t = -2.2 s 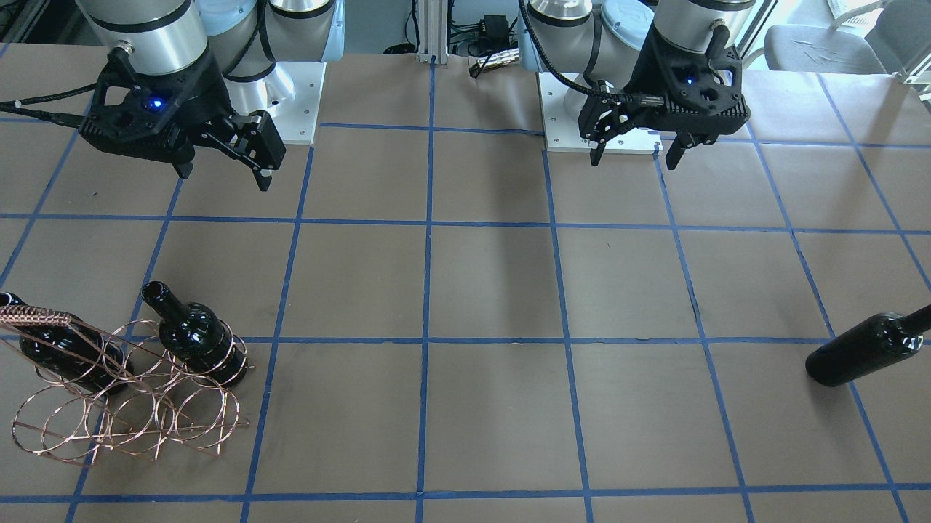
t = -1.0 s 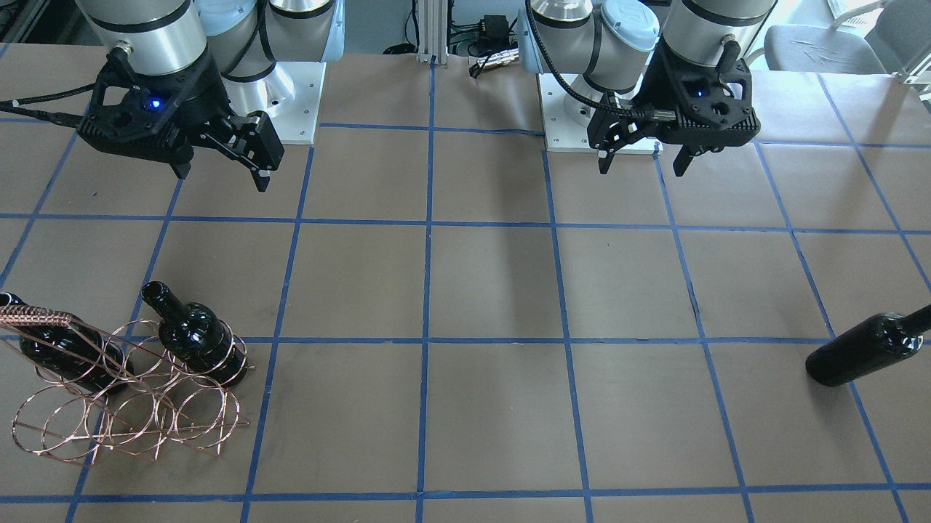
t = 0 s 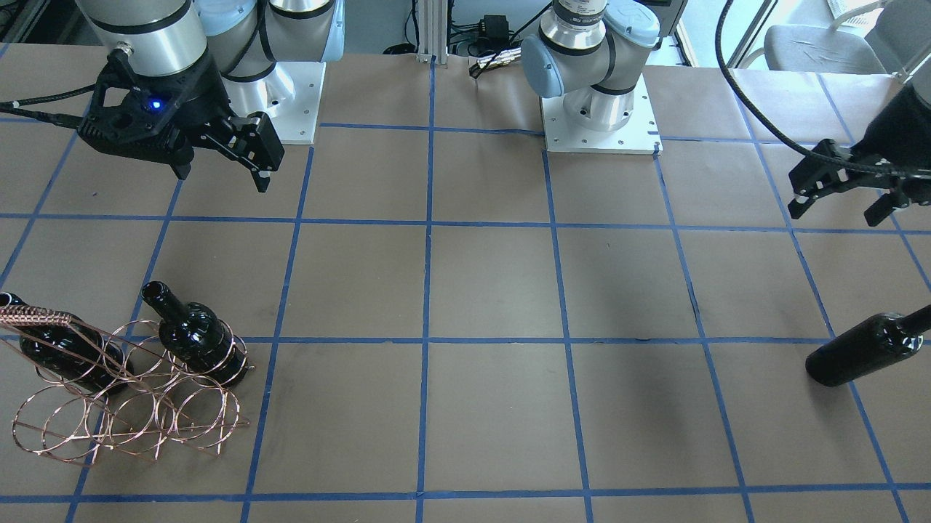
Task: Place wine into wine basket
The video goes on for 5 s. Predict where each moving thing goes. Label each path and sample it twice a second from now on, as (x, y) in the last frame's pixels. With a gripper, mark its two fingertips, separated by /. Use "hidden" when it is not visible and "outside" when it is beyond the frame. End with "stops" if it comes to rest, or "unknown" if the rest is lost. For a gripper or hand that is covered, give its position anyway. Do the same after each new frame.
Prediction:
dark wine bottle: (874, 346) (874, 346) (874, 346) (874, 346) (874, 346) (874, 346) (875, 344) (868, 340) (825, 329) (713, 293) (601, 256)
robot's left gripper: (864, 221)/(794, 214) outside/(868, 248) outside/(895, 280) outside/(904, 292) outside/(902, 306) outside/(902, 310) outside/(905, 317) (930, 314)/(909, 312) (886, 306)/(862, 302) (752, 275)/(729, 271) (639, 224)/(618, 220)

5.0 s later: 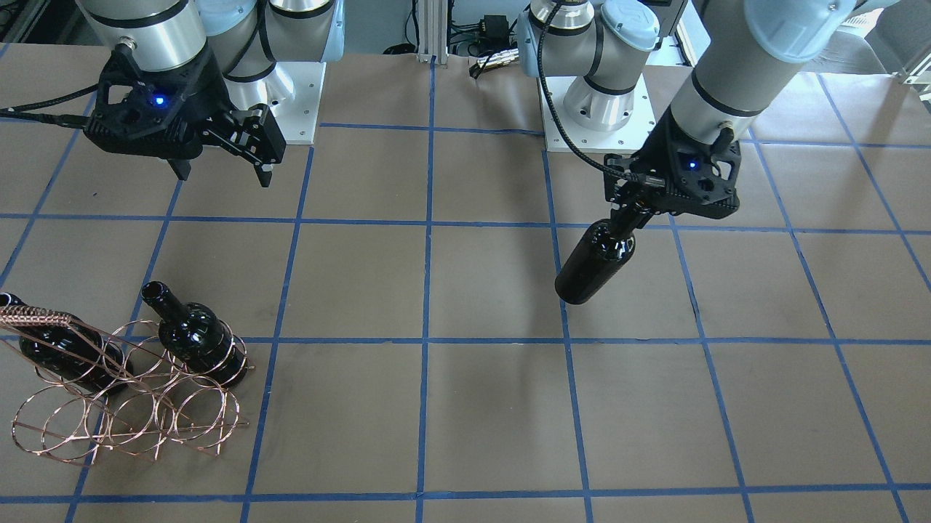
dark wine bottle: (599, 256) (584, 243) (568, 230) (561, 225) (559, 223) stops
robot's left gripper: (639, 224)/(617, 219) (601, 200)/(581, 196) (589, 197)/(569, 193) (588, 200)/(568, 196) (585, 203)/(566, 199) (585, 203)/(565, 199) (606, 204)/(558, 194) (631, 191)/(571, 181) (737, 194)/(670, 191) (832, 199)/(767, 196) (862, 208)/(800, 204)
robot's right gripper: (262, 184)/(186, 178) (261, 181)/(184, 176) (262, 181)/(185, 176) (261, 182)/(183, 181) (260, 183)/(182, 184) (260, 183)/(181, 184) (260, 183)/(181, 183) (275, 180)/(198, 179) (347, 180)/(272, 179) (432, 169)/(363, 166) (536, 164)/(471, 159)

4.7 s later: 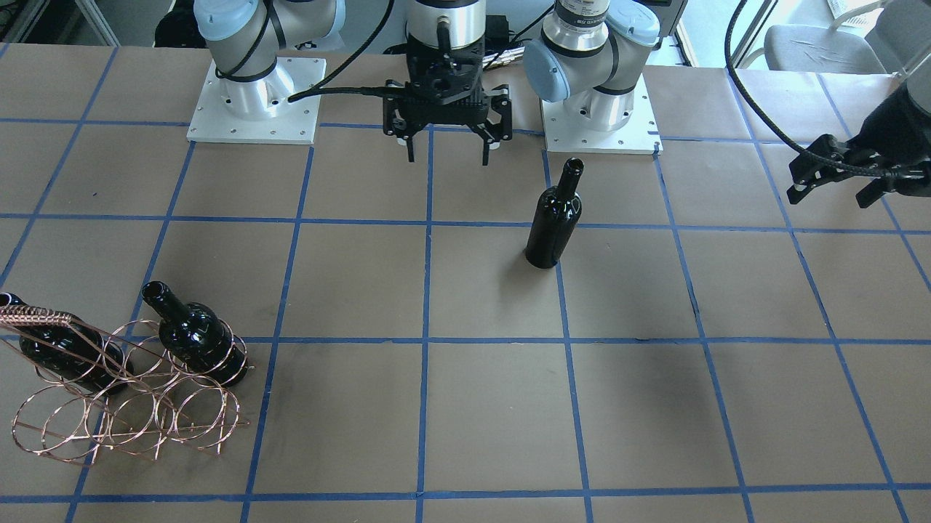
dark wine bottle: (554, 219) (554, 219) (554, 219) (554, 219) (554, 219) (554, 219) (554, 219) (554, 219) (519, 209) (449, 187) (378, 166)
robot's left gripper: (856, 203)/(792, 200) (866, 208)/(805, 204) (875, 207)/(815, 203) (875, 213)/(816, 208) (879, 215)/(819, 210) (877, 219)/(818, 215) (876, 223)/(818, 220) (882, 219)/(822, 216) (881, 219)/(822, 216) (881, 219)/(820, 216) (865, 217)/(805, 219)
robot's right gripper: (485, 163)/(418, 160) (562, 164)/(500, 158) (590, 165)/(530, 159) (591, 178)/(535, 171) (588, 181)/(537, 175) (581, 184)/(546, 180) (578, 186)/(553, 183) (585, 187)/(550, 184) (576, 189)/(556, 187) (564, 182)/(542, 180) (424, 134)/(399, 130)

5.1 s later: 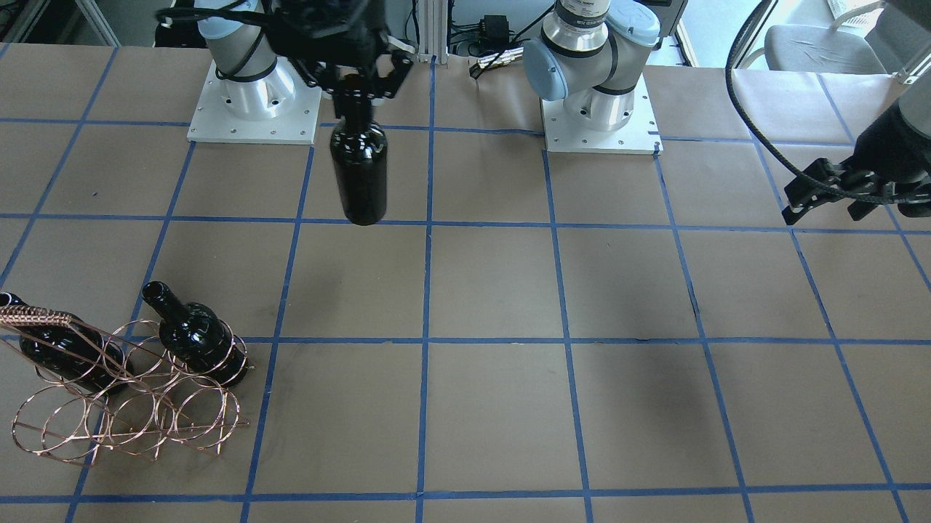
dark wine bottle: (358, 160) (252, 184) (145, 209) (64, 235) (70, 269) (76, 302) (84, 307) (92, 313) (102, 320) (112, 329) (120, 333)
robot's left gripper: (848, 216)/(787, 220) (770, 215)/(706, 219) (733, 211)/(669, 211) (705, 196)/(638, 191) (694, 180)/(627, 175) (690, 180)/(624, 174) (692, 179)/(626, 174) (695, 177)/(629, 173) (689, 171)/(623, 166) stops
robot's right gripper: (365, 121)/(339, 117) (175, 92)/(143, 90) (48, 123)/(13, 124) (24, 190)/outside (21, 237)/outside (33, 260)/outside (44, 267)/(10, 274) (46, 277)/(13, 284) (53, 288)/(20, 294) (68, 303)/(37, 310) (80, 308)/(51, 315)

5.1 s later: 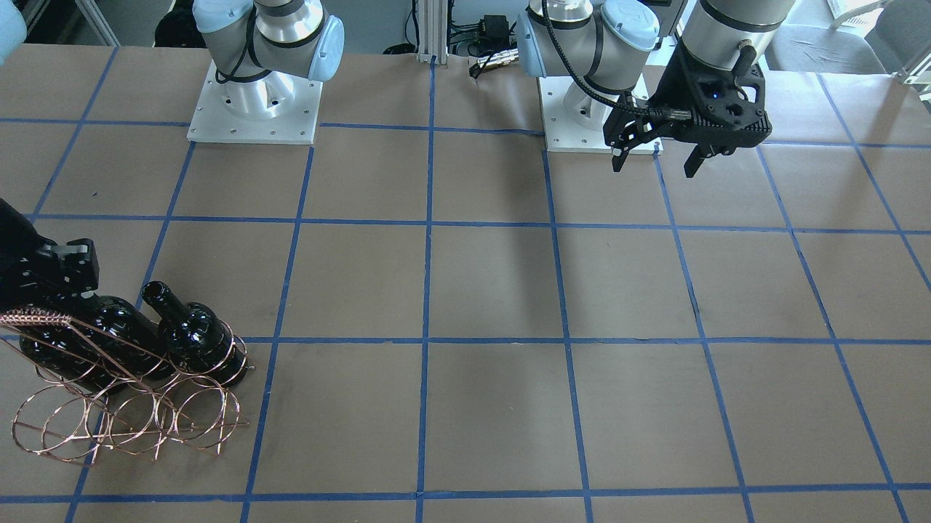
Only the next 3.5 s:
robot's right gripper: (84, 309)/(55, 316) (93, 320)/(65, 327) (98, 329)/(62, 336) (98, 294)/(18, 304) (188, 201)/(102, 204) (274, 169)/(192, 169) stops

